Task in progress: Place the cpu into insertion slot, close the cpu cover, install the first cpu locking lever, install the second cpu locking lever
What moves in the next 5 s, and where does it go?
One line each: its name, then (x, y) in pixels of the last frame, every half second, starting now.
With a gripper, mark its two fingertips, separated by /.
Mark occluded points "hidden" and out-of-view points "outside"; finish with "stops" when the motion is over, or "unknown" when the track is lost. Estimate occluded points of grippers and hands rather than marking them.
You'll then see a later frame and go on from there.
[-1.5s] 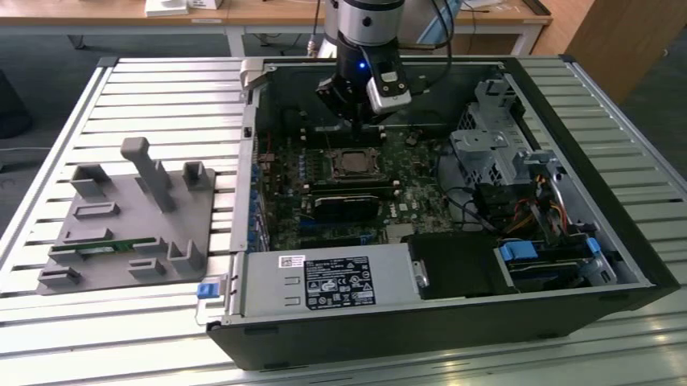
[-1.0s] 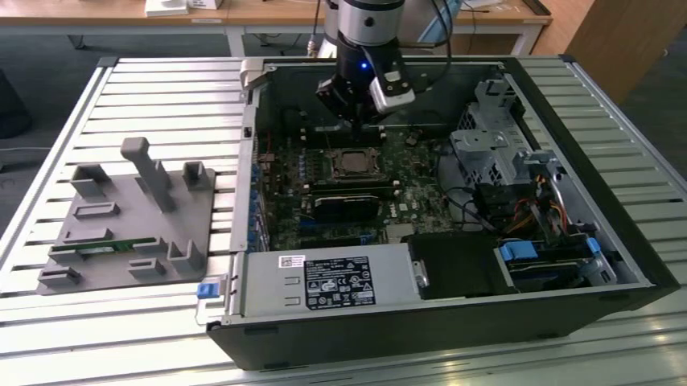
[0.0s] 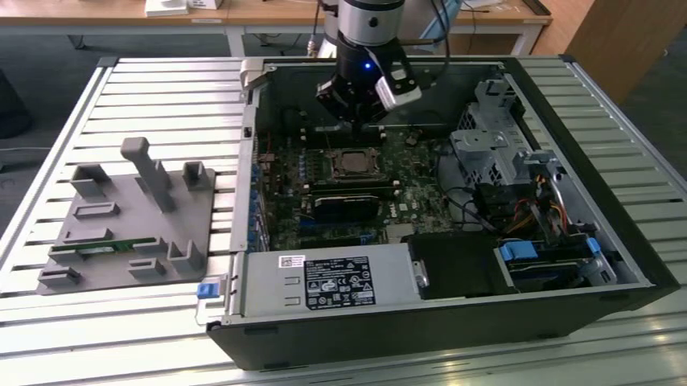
gripper: (354, 147)/(354, 147) (353, 147)/(352, 147) (349, 147)/(349, 147) (346, 147)/(346, 147) (343, 147)/(343, 147) (339, 147)/(339, 147) (334, 146)/(333, 146) (329, 146)/(328, 146) (325, 145)/(324, 145) (319, 144)/(318, 144) (318, 142)/(317, 142)

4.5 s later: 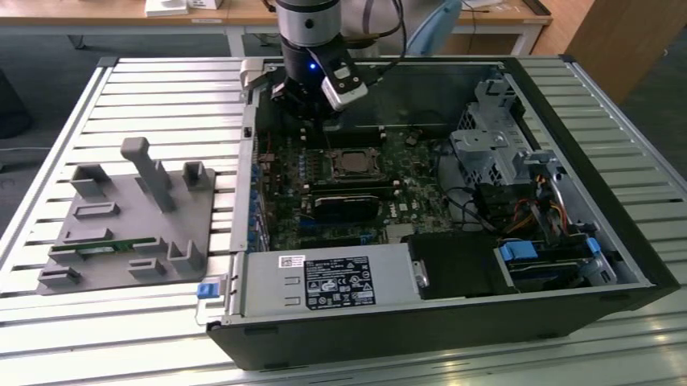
metal cpu locking lever: (326, 137) (326, 137) (327, 137) (328, 136) (329, 136) (330, 135) (330, 135) (332, 135) (335, 135) (339, 137) (343, 139)
gripper: (319, 144)/(318, 144) (318, 142)/(317, 142) (317, 139)/(317, 139) (318, 138)/(317, 138) (323, 138)/(323, 138) (324, 138)/(323, 138) (324, 138)/(323, 138) (325, 138)/(325, 138) (330, 138)/(330, 138) stops

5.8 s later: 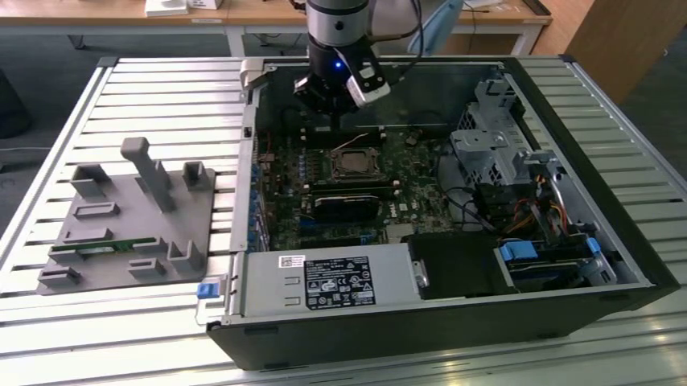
gripper: (334, 136)/(334, 136) (335, 137)/(335, 137) (336, 137)/(336, 137) (336, 138)/(336, 138) (336, 138)/(336, 138) (337, 139)/(336, 139) (341, 140)/(340, 140) (344, 142)/(344, 142) (347, 142)/(346, 142) stops

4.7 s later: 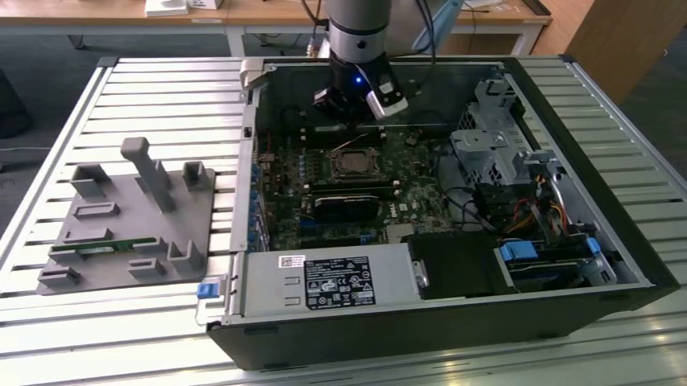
gripper: (349, 144)/(349, 144) (352, 144)/(352, 144) (354, 145)/(354, 145) (356, 147)/(356, 147) (358, 148)/(358, 148) (359, 150)/(359, 150) stops

